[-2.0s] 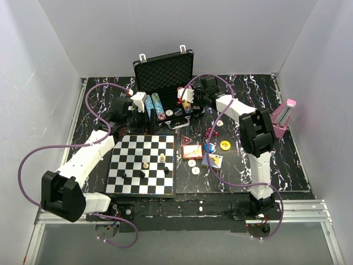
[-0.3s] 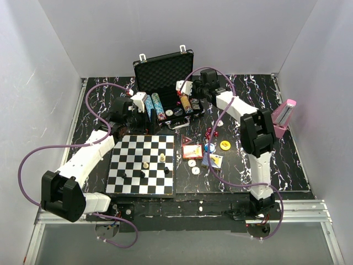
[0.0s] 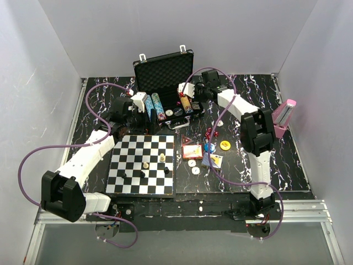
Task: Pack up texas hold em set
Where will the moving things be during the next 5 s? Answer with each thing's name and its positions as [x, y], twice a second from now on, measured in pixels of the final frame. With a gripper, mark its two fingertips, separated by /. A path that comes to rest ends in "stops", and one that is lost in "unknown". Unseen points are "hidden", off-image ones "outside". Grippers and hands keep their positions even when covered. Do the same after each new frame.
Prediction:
robot's left gripper: [143, 126]/[160, 129] [143, 126]/[161, 129] [144, 126]/[161, 129] [144, 127]/[161, 129] [144, 127]/[161, 129] [144, 127]/[162, 129] [145, 127]/[162, 129] [144, 123]/[161, 126] [178, 136]/[194, 143] [222, 158]/[232, 167] [251, 170]/[259, 182]
robot's right gripper: [194, 97]/[194, 97] [197, 98]/[197, 98] [196, 99]/[196, 99] [195, 102]/[195, 102] [193, 100]/[193, 98] [193, 101]/[193, 93] [192, 103]/[193, 90] [191, 99]/[195, 86] [204, 94]/[213, 88] [211, 112]/[218, 110] [212, 124]/[216, 122]

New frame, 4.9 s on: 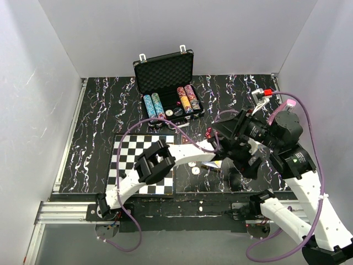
robot's left gripper: [248, 166]/[256, 178] [258, 177]/[266, 189] [263, 179]/[271, 191] [246, 171]/[256, 184] [218, 140]/[230, 156] [184, 126]/[197, 143] [182, 129]/[195, 144] [183, 131]/[196, 146] [185, 137]/[199, 148] [145, 115]/[163, 118] [134, 118]/[152, 120]
robot's right gripper: [212, 123]/[217, 121] [209, 126]/[212, 125] [207, 126]/[210, 125] [229, 115]/[241, 114] [263, 130]/[277, 139] [266, 160]/[279, 176] [269, 178]/[274, 192] [273, 185]/[276, 194] [276, 185]/[279, 192] [265, 144]/[271, 151] [220, 146]/[230, 147]

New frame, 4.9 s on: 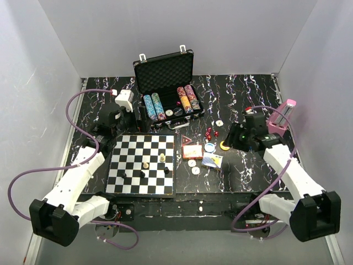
robot's left gripper: [134, 118]/[152, 120] [135, 120]/[154, 122] [135, 120]/[154, 122] [136, 120]/[154, 123] [136, 120]/[154, 123] [137, 120]/[155, 123] [137, 120]/[155, 123] [144, 124]/[160, 125] [168, 143]/[186, 148] [182, 155]/[195, 161] [181, 160]/[191, 165]
robot's right gripper: [224, 144]/[233, 146] [197, 165]/[208, 162] [190, 167]/[201, 163] [190, 174]/[201, 169] [191, 174]/[200, 170] [194, 172]/[200, 170] [193, 173]/[200, 170] [196, 172]/[199, 171] [211, 149]/[221, 150] [221, 146]/[231, 147] [221, 147]/[231, 149]

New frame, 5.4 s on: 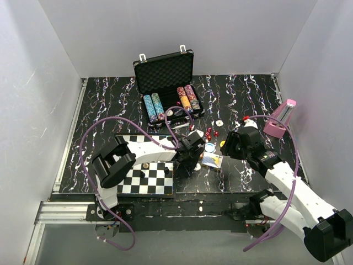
robot's left gripper: [183, 160]/[192, 164] [183, 159]/[191, 163] [184, 160]/[190, 163] [188, 153]/[194, 156] [184, 158]/[191, 162] [182, 160]/[191, 164] [182, 158]/[191, 163] [185, 158]/[191, 162] [188, 156]/[193, 159] [183, 155]/[194, 162] [182, 158]/[192, 164]
robot's right gripper: [222, 149]/[231, 151] [222, 149]/[231, 152] [221, 151]/[231, 153] [209, 146]/[217, 148] [209, 146]/[217, 148] [210, 146]/[218, 148] [211, 148]/[219, 150] [213, 149]/[221, 151] [211, 149]/[219, 152] [209, 149]/[217, 151] [213, 153]/[220, 154]

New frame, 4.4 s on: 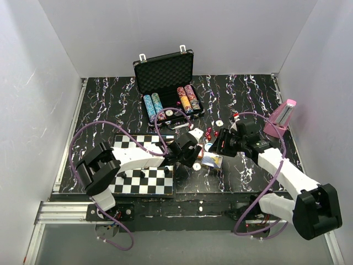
robot's left gripper: [184, 155]/[193, 160] [181, 158]/[192, 164] [182, 158]/[191, 164] [187, 158]/[194, 162] [187, 158]/[194, 161] [186, 158]/[193, 162] [186, 159]/[192, 163] [185, 158]/[190, 161] [181, 150]/[191, 157] [158, 117]/[177, 122] [147, 118]/[165, 122]
robot's right gripper: [209, 150]/[217, 152] [213, 151]/[219, 152] [214, 153]/[221, 154] [215, 153]/[222, 154] [216, 155]/[223, 156] [216, 155]/[223, 156] [216, 155]/[223, 156] [213, 154]/[220, 155] [217, 145]/[224, 145] [213, 124]/[222, 125] [207, 133]/[212, 133]

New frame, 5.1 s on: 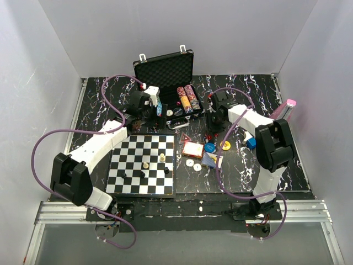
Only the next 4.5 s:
robot's left gripper: [147, 118]/[165, 122] [146, 118]/[165, 122] [146, 117]/[165, 121] [134, 113]/[153, 114] [135, 111]/[154, 112] [135, 117]/[147, 114] [141, 114]/[146, 112] [144, 113]/[146, 112] [146, 113]/[147, 113] [150, 118]/[151, 117]
robot's right gripper: [207, 134]/[212, 133] [206, 135]/[211, 135] [208, 137]/[210, 137] [199, 115]/[201, 115] [181, 101]/[183, 101] [183, 106]/[185, 106] [193, 101]/[195, 101] [196, 105]/[197, 105] [199, 108]/[200, 108] [201, 110]/[203, 110]

